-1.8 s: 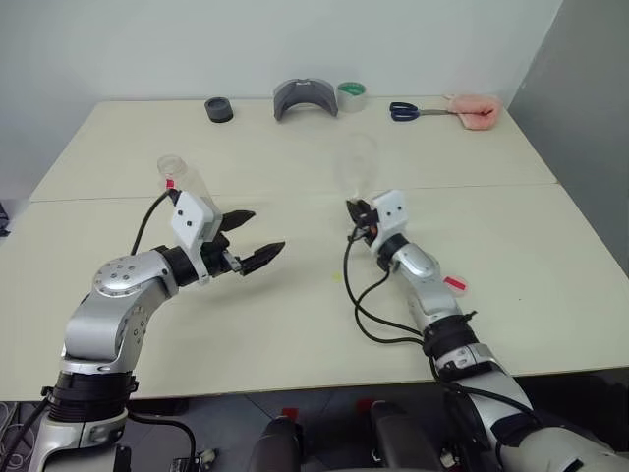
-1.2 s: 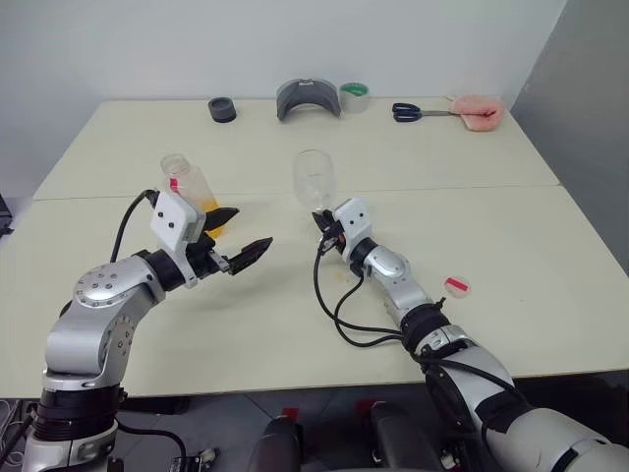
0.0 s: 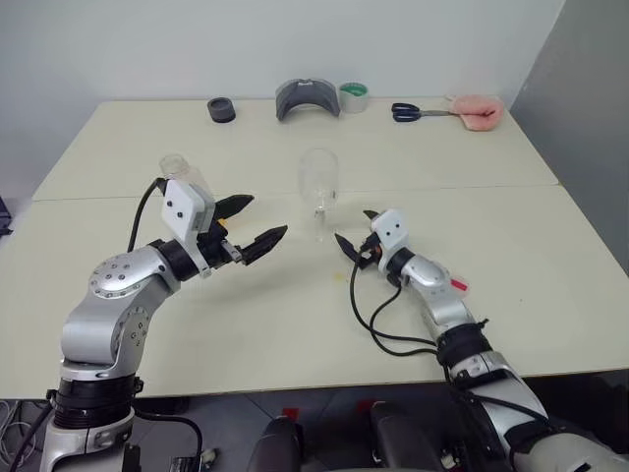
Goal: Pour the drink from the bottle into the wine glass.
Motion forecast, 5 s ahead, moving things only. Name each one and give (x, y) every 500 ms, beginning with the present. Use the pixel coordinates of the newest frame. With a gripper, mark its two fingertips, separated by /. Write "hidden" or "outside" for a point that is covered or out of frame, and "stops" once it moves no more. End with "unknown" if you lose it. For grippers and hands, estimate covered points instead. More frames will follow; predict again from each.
clear wine glass: (319, 194) (324, 194) (329, 194) (331, 194) stops
clear bottle with red stripe: (194, 196) (198, 195) (203, 193) (205, 193) (205, 193) (206, 193) (221, 183) (256, 154) (282, 131) (291, 126) (295, 122)
left gripper: (288, 225)/(255, 198) (264, 230)/(227, 208) (235, 229)/(192, 217) (225, 219)/(180, 210) (228, 204)/(184, 194) (226, 197)/(187, 189) (237, 186)/(205, 179) (271, 163)/(243, 147) (289, 145)/(277, 116) (288, 141)/(287, 109) (288, 136)/(290, 102)
right gripper: (334, 233)/(363, 210) (332, 256)/(358, 226) (324, 272)/(348, 232) (318, 278)/(342, 235) (315, 279)/(338, 234) (311, 278)/(334, 233) (317, 269)/(342, 225) (338, 239)/(367, 200) (353, 211)/(385, 177) (355, 213)/(388, 181) (353, 215)/(385, 183)

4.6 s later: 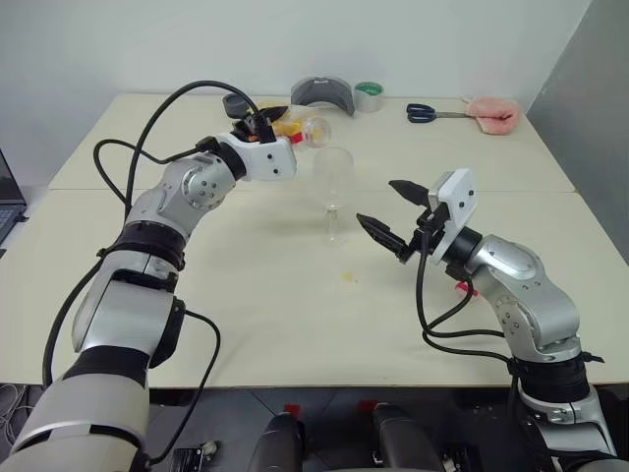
clear bottle with red stripe: (293, 125) (296, 121) (295, 115) (294, 108) (291, 107) (291, 106) (291, 106) (295, 111) (291, 115) (243, 167) (215, 196)
left gripper: (287, 141)/(288, 107) (288, 135)/(291, 100) (286, 128)/(290, 93) (284, 121)/(290, 86) (281, 118)/(288, 84) (281, 117)/(288, 83) (281, 117)/(288, 83) (286, 121)/(291, 86) (296, 128)/(282, 99) (257, 172)/(228, 162) (232, 198)/(199, 192)
right gripper: (356, 213)/(388, 182) (352, 215)/(384, 183) (350, 217)/(382, 185) (348, 220)/(380, 188) (346, 221)/(378, 191) (343, 222)/(376, 191) (341, 222)/(374, 192) (341, 222)/(374, 191) (339, 213)/(374, 181) (323, 245)/(350, 204) (307, 255)/(331, 211)

